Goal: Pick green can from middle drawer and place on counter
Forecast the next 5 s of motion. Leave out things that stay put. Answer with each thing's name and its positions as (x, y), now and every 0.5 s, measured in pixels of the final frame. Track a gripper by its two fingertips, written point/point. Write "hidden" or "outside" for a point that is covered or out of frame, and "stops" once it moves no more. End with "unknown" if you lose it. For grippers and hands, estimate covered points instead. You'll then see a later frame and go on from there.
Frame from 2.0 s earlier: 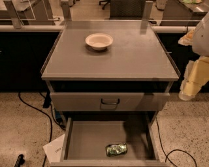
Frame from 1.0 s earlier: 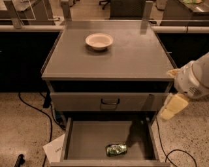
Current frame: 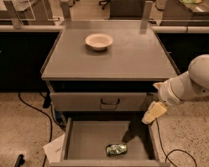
robot gripper: (144, 122)/(153, 85) (142, 126)/(153, 89) (140, 136)/(153, 102) (136, 139)/(149, 107) (133, 142)/(146, 113) (129, 146)/(142, 119) (126, 150)/(137, 125) (120, 152)/(130, 126) (118, 152)/(128, 126) (117, 155)/(127, 129) (114, 158)/(124, 131)

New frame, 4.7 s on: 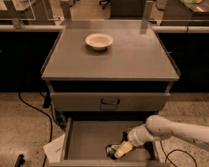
robot gripper: (116, 156)/(126, 130) (114, 158)/(123, 131) (112, 160)/(121, 132) (112, 160)/(120, 133) (112, 160)/(120, 133) (111, 159)/(120, 132) (110, 159)/(119, 133) (110, 155)/(115, 138) (110, 152)/(114, 139) stops

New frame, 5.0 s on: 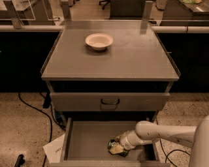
green can: (118, 148) (120, 145) (124, 136) (128, 126) (129, 118) (128, 109) (126, 98) (122, 83) (119, 71) (120, 63) (120, 59)
robot gripper: (110, 151)/(114, 140) (111, 149)/(115, 136) (115, 141)/(117, 127) (118, 131)/(119, 116) (118, 124)/(119, 106) (116, 117)/(117, 98) (113, 106)/(114, 86) (109, 92)/(110, 72) (106, 79)/(108, 59) (107, 70)/(110, 51) (108, 65)/(111, 47)

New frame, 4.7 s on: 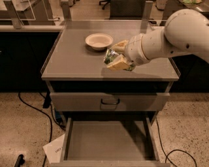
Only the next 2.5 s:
robot gripper: (107, 67)/(110, 48) (108, 64)/(111, 46) (108, 64)/(112, 48) (108, 66)/(112, 50) (108, 66)/(112, 51) (107, 68)/(111, 52)

